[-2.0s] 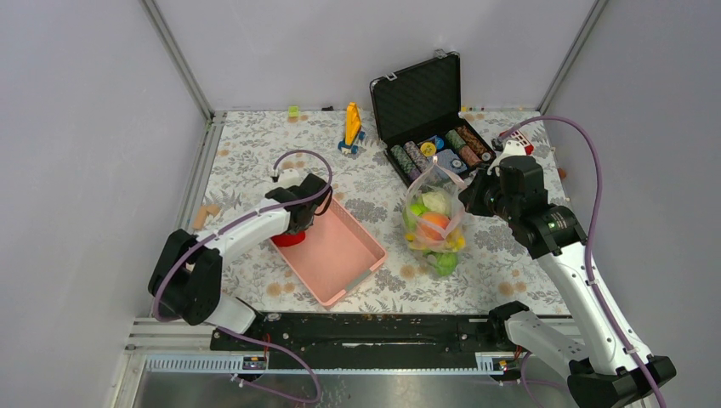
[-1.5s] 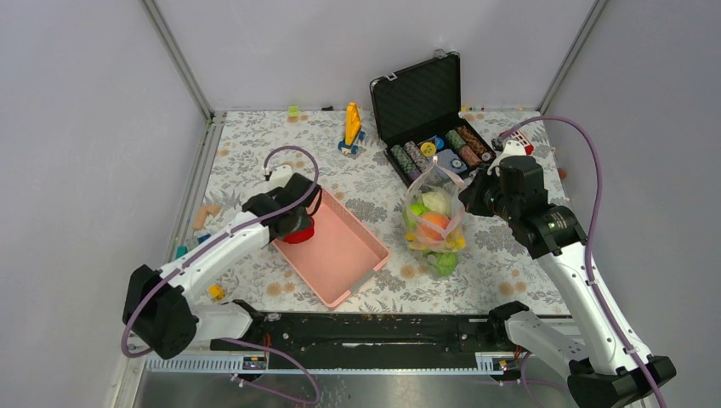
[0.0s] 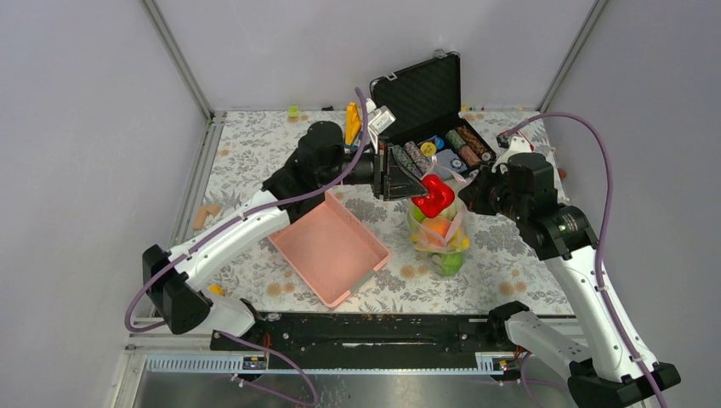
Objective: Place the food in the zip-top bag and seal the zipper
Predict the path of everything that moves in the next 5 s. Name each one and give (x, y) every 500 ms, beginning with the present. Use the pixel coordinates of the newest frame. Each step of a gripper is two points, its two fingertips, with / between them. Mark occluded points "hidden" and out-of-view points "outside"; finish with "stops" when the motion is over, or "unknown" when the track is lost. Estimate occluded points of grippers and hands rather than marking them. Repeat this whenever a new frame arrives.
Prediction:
red bell pepper: (434, 196) (435, 203) (439, 206) (439, 209) (439, 210) (424, 214) (412, 218) (413, 220) (409, 220) stops
clear zip-top bag of toy food: (438, 220) (438, 220) (442, 227) (444, 229) (440, 227) (430, 226) (424, 226) (424, 227) stops
robot's left gripper: (425, 186)/(428, 190) (427, 194)/(432, 197) (432, 194)/(439, 198) (411, 199)/(439, 218) (333, 200)/(366, 210) (330, 188)/(358, 204) (378, 189)/(392, 219) (396, 205)/(400, 230) (401, 212)/(401, 215) (397, 208)/(399, 210) (400, 215)/(402, 217)
robot's right gripper: (460, 193)/(461, 193) (461, 194)/(461, 194) (457, 195)/(457, 195) (455, 196)/(456, 196) (456, 196)/(457, 196) (436, 188)/(436, 188) (422, 193)/(422, 193) (421, 195)/(421, 195) (422, 195)/(423, 193) (426, 220)/(439, 186) (411, 224)/(413, 181)

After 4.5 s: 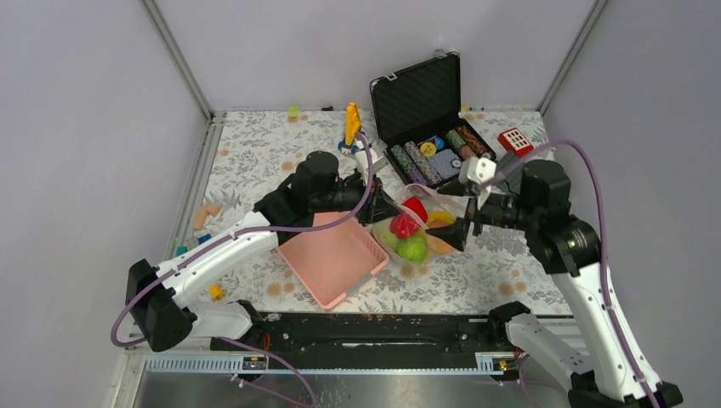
clear zip-top bag of toy food: (419, 225) (419, 231) (419, 236) stops
robot's left gripper: (400, 208)/(402, 210) (400, 215)/(402, 218) (398, 219)/(400, 222) (390, 207)/(406, 230) (380, 204)/(389, 227) (388, 211)/(389, 225) (391, 217)/(391, 217) (390, 218)/(390, 218) (390, 217)/(390, 217) (388, 213)/(388, 213) (386, 211)/(386, 211)
robot's right gripper: (425, 228)/(436, 190) (407, 228)/(407, 185) (408, 235)/(407, 200) (412, 221)/(412, 221) (410, 219)/(410, 219) (412, 219)/(412, 219) (410, 219)/(411, 219) (396, 226)/(399, 204) (382, 213)/(384, 200) (381, 205)/(381, 205) (393, 205)/(393, 205)

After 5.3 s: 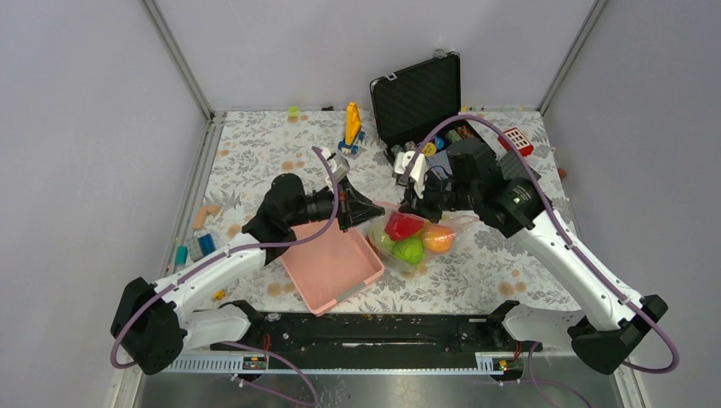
red bell pepper: (403, 224) (401, 220) (399, 218) (397, 216) (397, 215) (396, 213) (411, 203) (480, 190) (528, 226) (538, 247) (539, 245)
clear zip-top bag of toy food: (416, 237) (411, 232) (410, 230) (408, 229) (407, 227) (405, 225) (416, 217) (464, 204) (495, 229) (505, 237) (506, 237)
robot's left gripper: (384, 209)/(384, 209) (378, 204)/(378, 204) (374, 204)/(374, 204) (368, 200)/(368, 200) (367, 195)/(367, 195) (373, 197)/(373, 197) (369, 181)/(386, 203) (349, 171)/(372, 189) (327, 184)/(355, 188) (300, 197)/(330, 193) (253, 207)/(285, 193)
robot's right gripper: (401, 207)/(401, 207) (430, 207)/(431, 207) (451, 209)/(451, 208) (467, 205)/(467, 205) (453, 215)/(466, 197) (421, 211)/(436, 181) (418, 198)/(418, 198) (504, 190)/(504, 190) (556, 239)/(563, 247) (539, 197)/(568, 224) (510, 179)/(538, 195)

